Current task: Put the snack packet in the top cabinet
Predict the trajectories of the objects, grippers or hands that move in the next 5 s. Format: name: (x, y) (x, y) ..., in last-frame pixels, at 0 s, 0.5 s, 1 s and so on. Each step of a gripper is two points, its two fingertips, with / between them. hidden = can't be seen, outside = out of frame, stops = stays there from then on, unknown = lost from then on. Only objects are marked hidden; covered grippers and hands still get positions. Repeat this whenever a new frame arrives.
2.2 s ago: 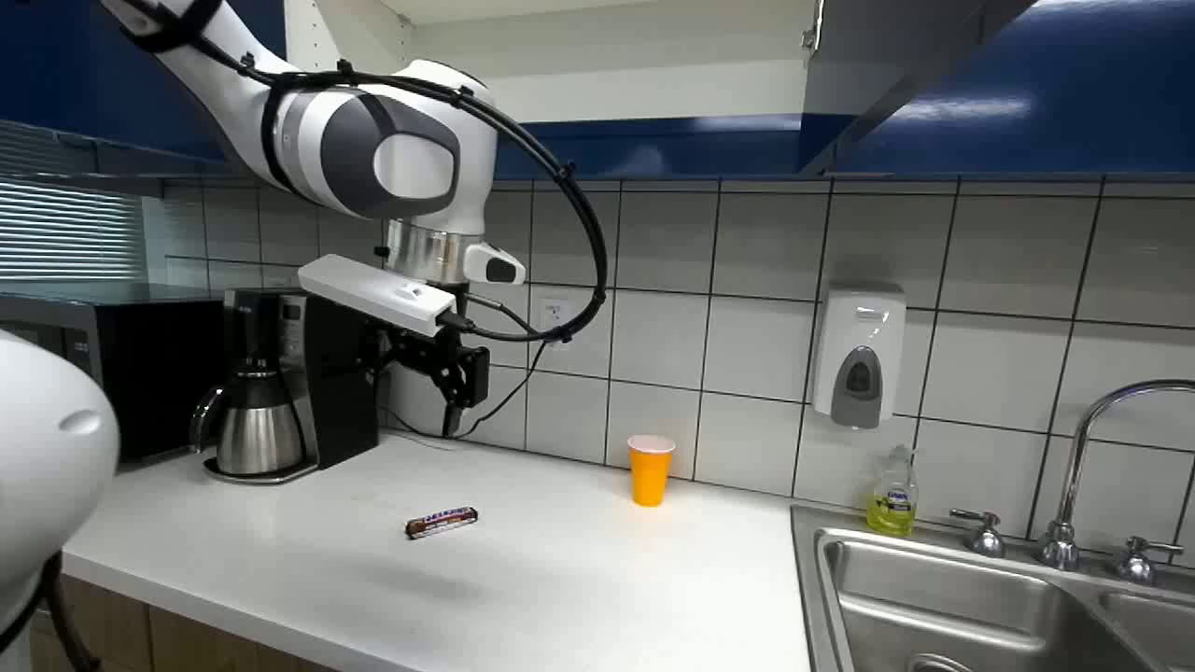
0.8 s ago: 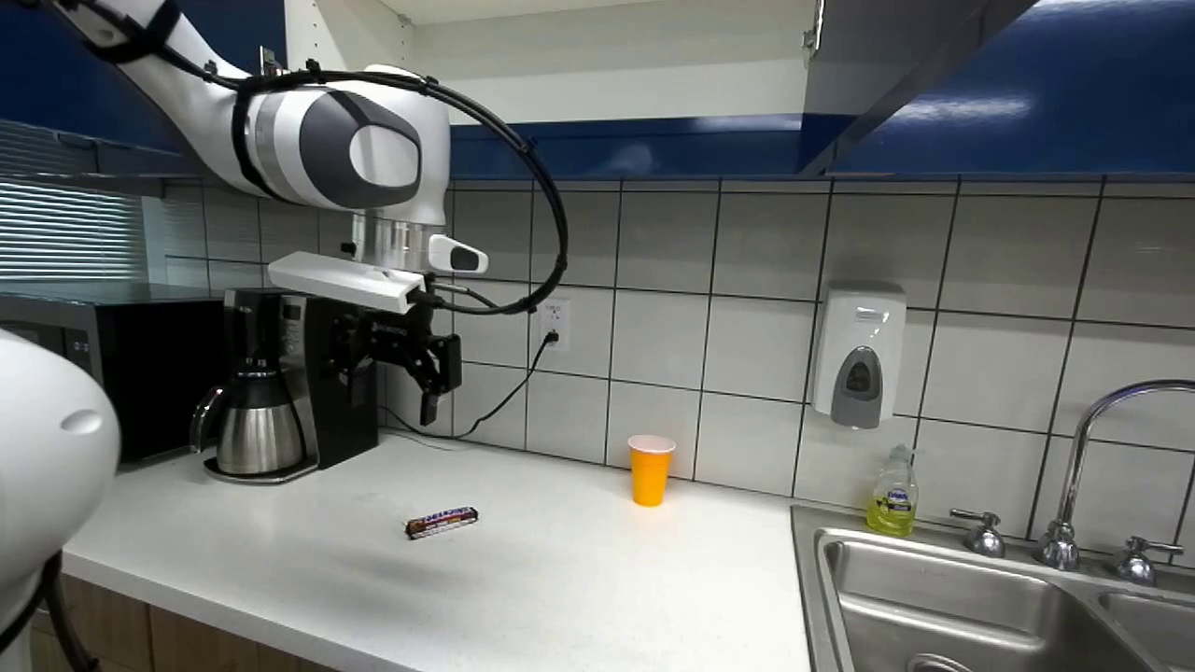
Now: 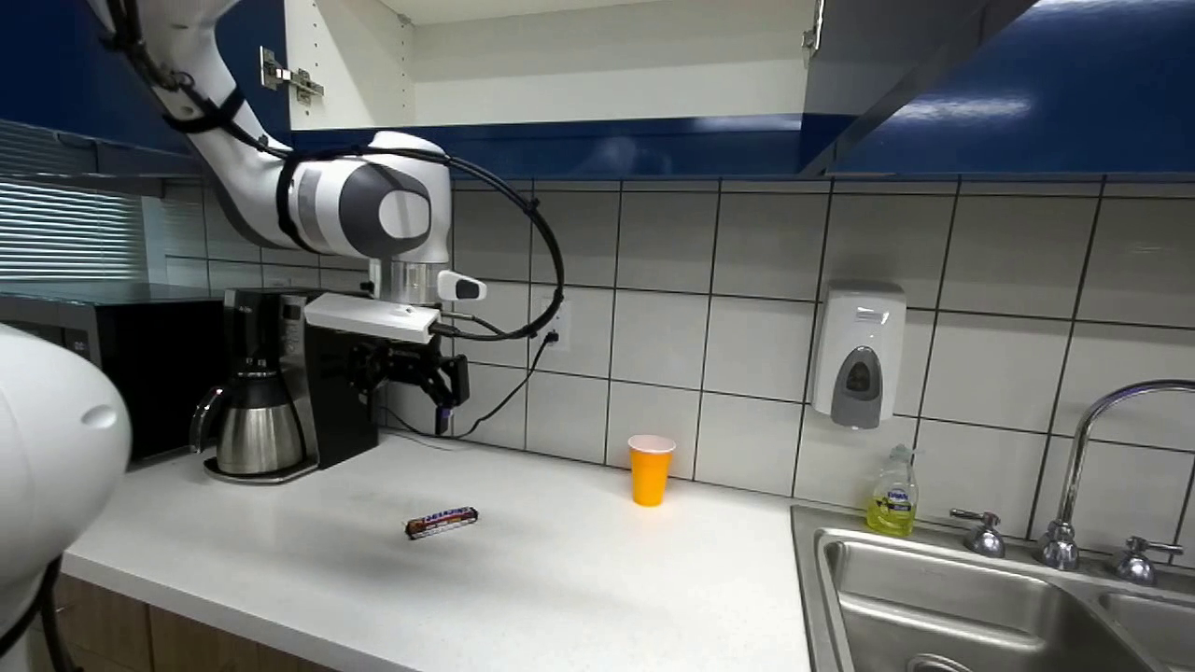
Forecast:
gripper: (440, 431)/(377, 422) (449, 458)/(388, 451) (457, 503)/(398, 495) (465, 503)/(410, 496) (465, 497)/(412, 491) (463, 499)/(411, 494) (460, 502)/(408, 497) (461, 501)/(410, 496) (461, 502)/(410, 496) (457, 510)/(410, 499) (462, 509)/(427, 493)

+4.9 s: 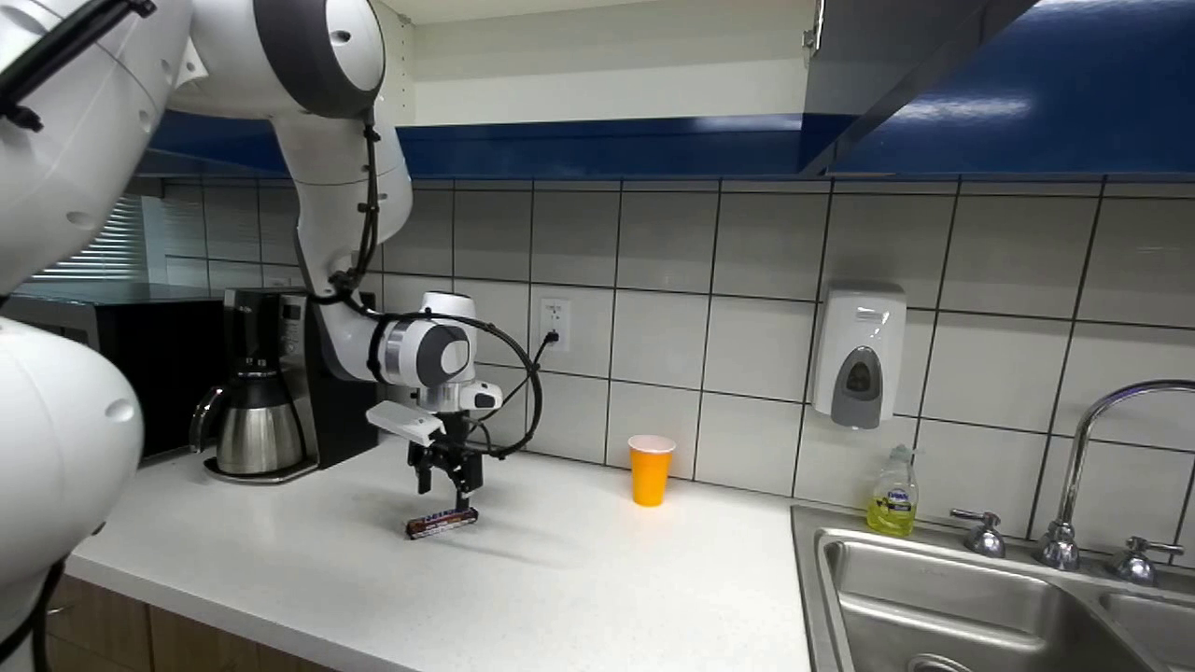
gripper: (462, 509)/(424, 494) (456, 510)/(427, 493) (454, 516)/(428, 498) (455, 521)/(430, 503) (455, 523)/(431, 506) (455, 523)/(431, 506) (456, 524)/(432, 507) (451, 529)/(437, 519) (448, 523)/(442, 518) (439, 518)/(431, 515) (446, 510)/(436, 508)

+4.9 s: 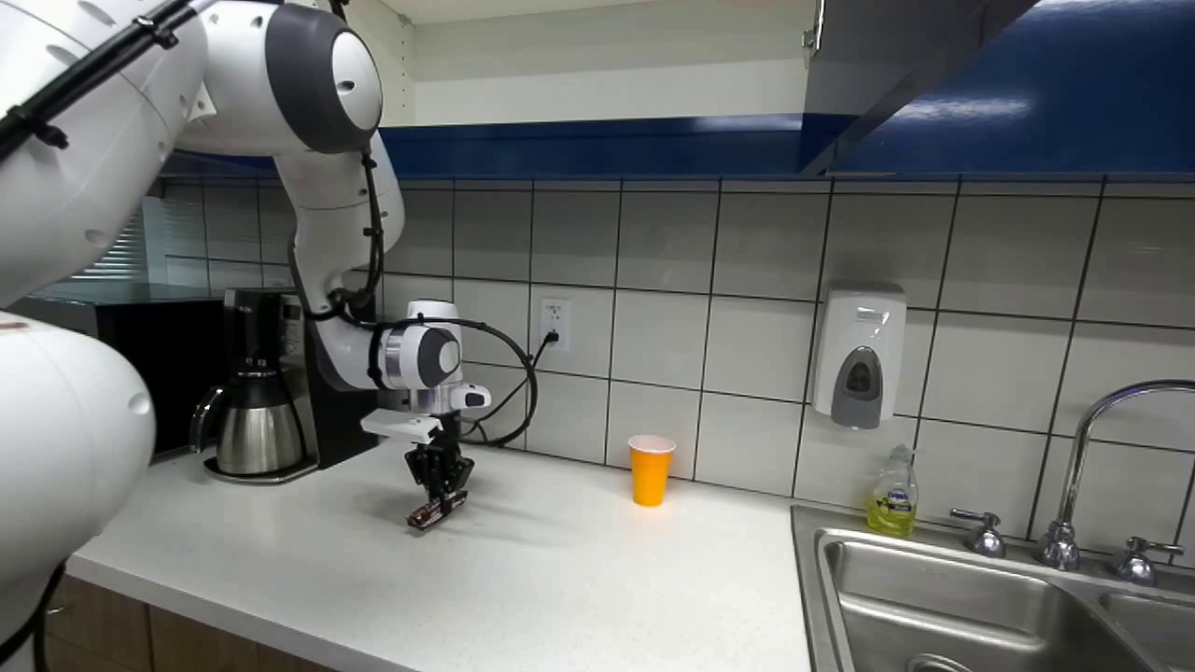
brown candy bar snack packet: (437, 510) (434, 506) (421, 502) (410, 484) (411, 440) (412, 391) (414, 341) (410, 292) (398, 250) (388, 212) (387, 175)
gripper: (446, 511)/(436, 509) (444, 505)/(434, 503) (429, 505)/(418, 503) (420, 486)/(408, 484) (420, 438)/(407, 436) (421, 389)/(408, 387) (424, 340)/(411, 338) (421, 289)/(408, 288) (411, 251)/(398, 250) (394, 213)/(380, 211) (400, 175)/(385, 174)

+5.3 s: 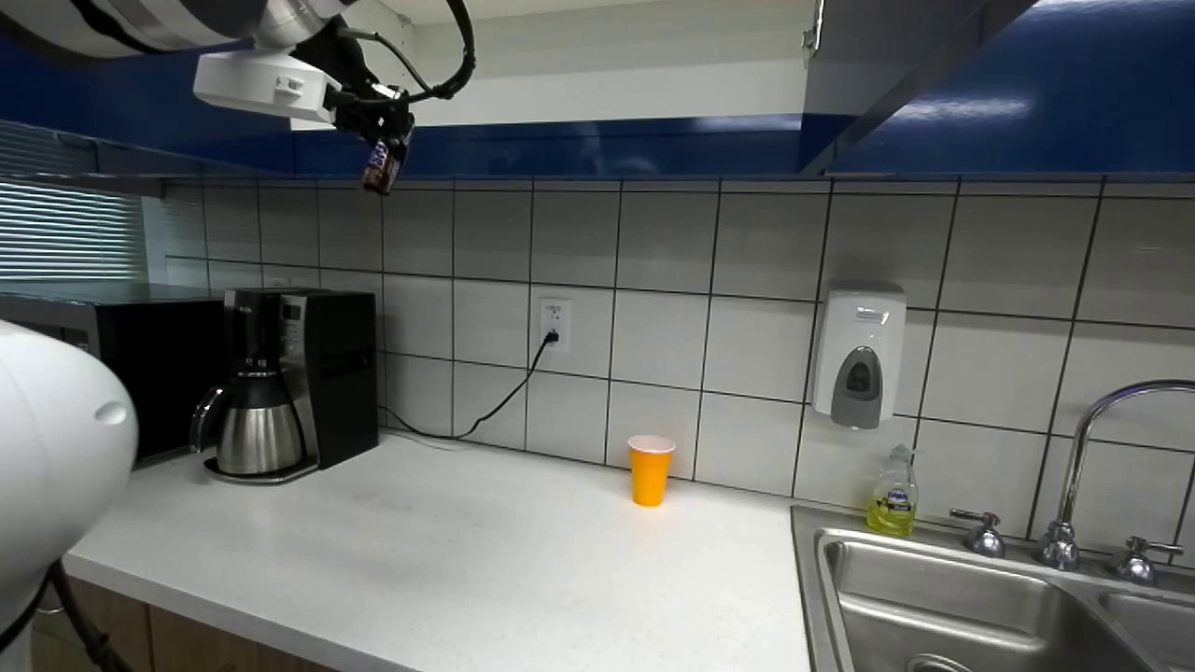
brown candy bar snack packet: (386, 155) (387, 117) (396, 86) (414, 78) (431, 69) (445, 59) (459, 71) (472, 84) (483, 98) (489, 112) (488, 119)
gripper: (400, 152)/(385, 151) (400, 114)/(385, 113) (410, 84)/(396, 82) (430, 78)/(417, 76) (445, 73)/(433, 72) (458, 58)/(446, 56) (474, 69)/(462, 67) (484, 84)/(473, 83) (493, 100)/(483, 99) (501, 117)/(491, 115) (516, 127)/(491, 122)

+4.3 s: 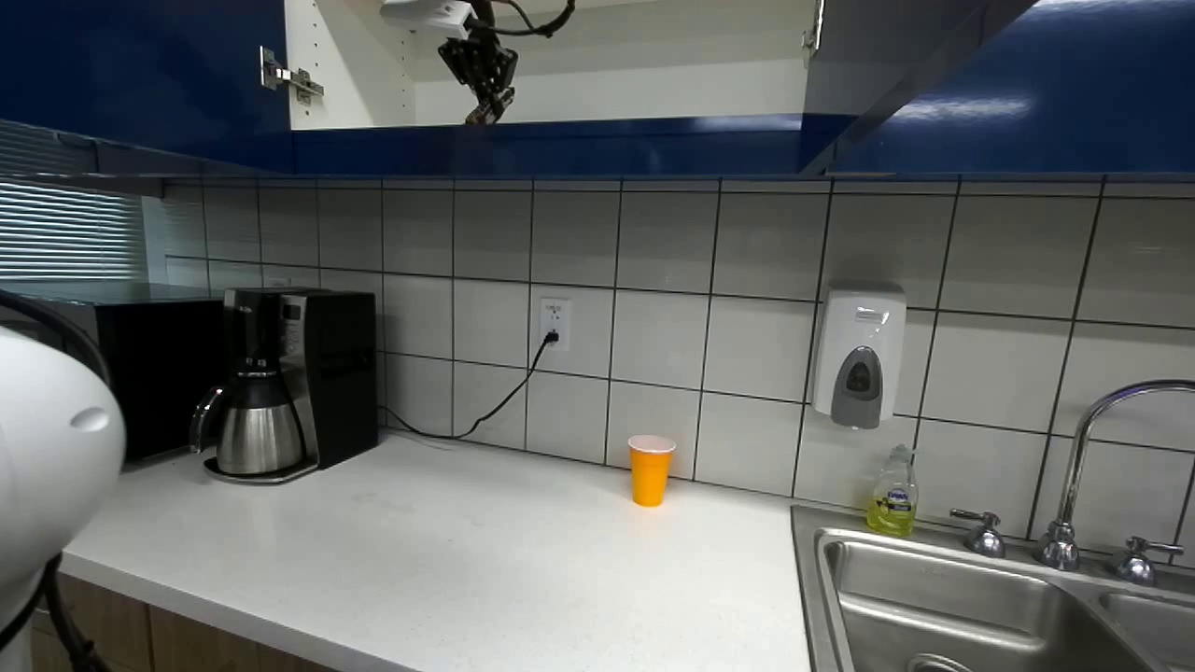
gripper: (499, 112)/(488, 110) (510, 124)/(492, 120) (525, 123)/(485, 115) (524, 112)/(483, 103) (512, 106)/(468, 96) (484, 92)/(435, 81) (449, 114)/(396, 107) (434, 174)/(373, 173) (430, 269)/(361, 272) (412, 369)/(347, 369) (396, 443)/(332, 433)

